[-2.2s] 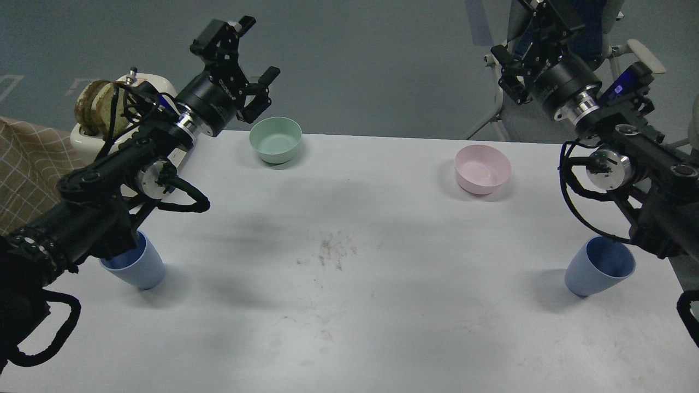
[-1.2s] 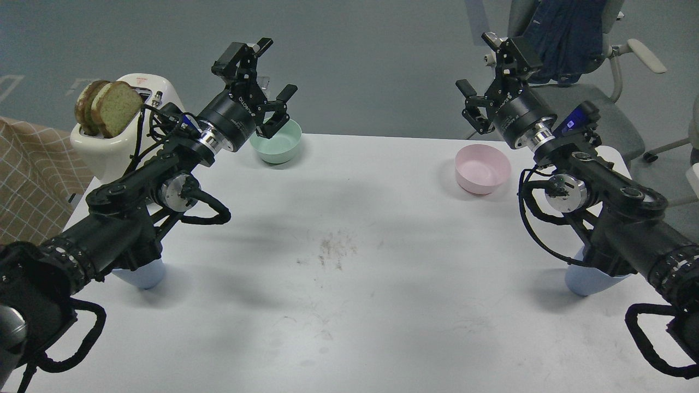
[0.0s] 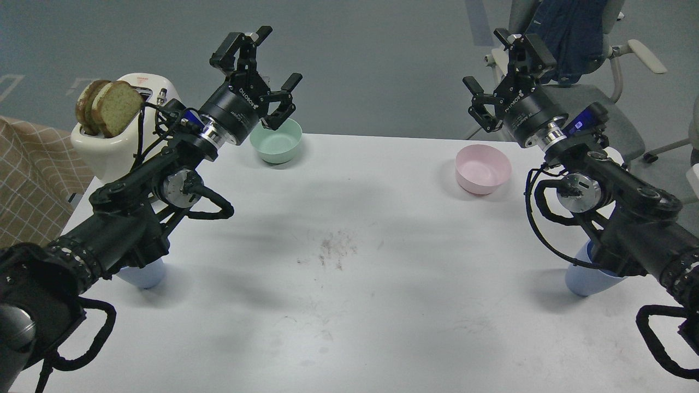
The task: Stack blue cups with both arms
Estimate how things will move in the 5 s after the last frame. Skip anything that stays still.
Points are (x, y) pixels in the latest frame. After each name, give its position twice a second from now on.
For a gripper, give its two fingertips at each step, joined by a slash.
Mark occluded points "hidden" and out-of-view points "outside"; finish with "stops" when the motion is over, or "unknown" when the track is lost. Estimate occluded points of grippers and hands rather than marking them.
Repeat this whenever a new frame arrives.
blue cup: (133, 259) (133, 259) (133, 259) (133, 259) (133, 259) (133, 259) (134, 259) (153, 251) (255, 223) (345, 206) (374, 237)
robot's left gripper: (268, 31)/(297, 74) (274, 33)/(302, 76) outside/(239, 10) (115, 51)/(80, 51) (118, 200)/(80, 190) (129, 239)/(93, 226) (125, 242)/(125, 242) (125, 236)/(125, 236) (214, 136)/(214, 136) (337, 174)/(337, 174) (369, 211)/(369, 211)
robot's right gripper: (499, 30)/(468, 75) (504, 30)/(473, 74) (507, 28)/(476, 73) (507, 35)/(477, 79) (506, 36)/(476, 81) (510, 37)/(480, 81) (513, 38)/(483, 82) (514, 44)/(484, 88) outside/(489, 44) outside outside

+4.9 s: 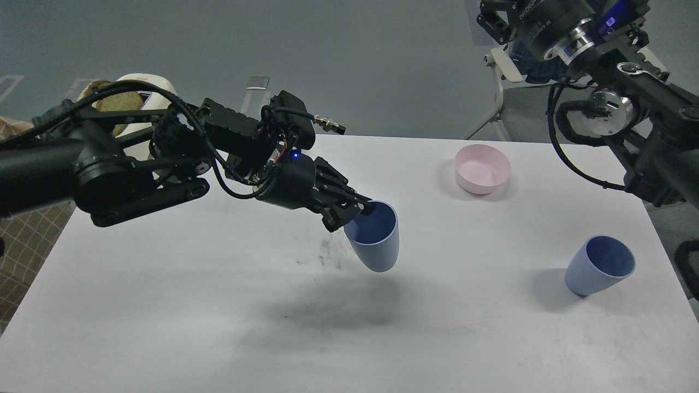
blue cup: (372, 236) (376, 243) (370, 250) (373, 261) stops
robot's left gripper: (370, 210)/(370, 210) (381, 220)/(381, 220) (369, 226)/(369, 226) (377, 249)/(369, 225) (409, 158)/(384, 125) outside outside outside outside/(333, 14) stops
robot's right gripper: outside outside outside outside outside outside/(608, 24) (619, 124)/(651, 134) (624, 221)/(664, 214) (643, 242)/(684, 231) (610, 245)/(647, 239) (608, 252)/(618, 250)

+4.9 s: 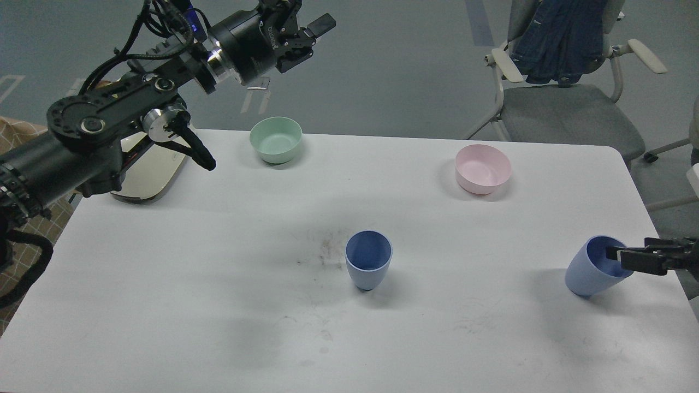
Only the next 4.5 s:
blue cup: (600, 266) (595, 261) (604, 206) (492, 151) (384, 203) (383, 221) (381, 230) (368, 247) stops
robot's left gripper: outside/(332, 18) outside/(330, 22) outside/(330, 25) outside/(325, 22) outside/(324, 20) outside/(316, 18) outside/(314, 17) outside/(312, 16) outside/(290, 5) outside/(257, 18)
robot's right gripper: (608, 249)/(633, 244) (606, 252)/(606, 252) (621, 210)/(621, 210) (508, 130)/(508, 130) (386, 189)/(386, 189) (386, 206)/(386, 206) (386, 216)/(387, 213) (372, 231)/(391, 195) (393, 19)/(430, 22) outside

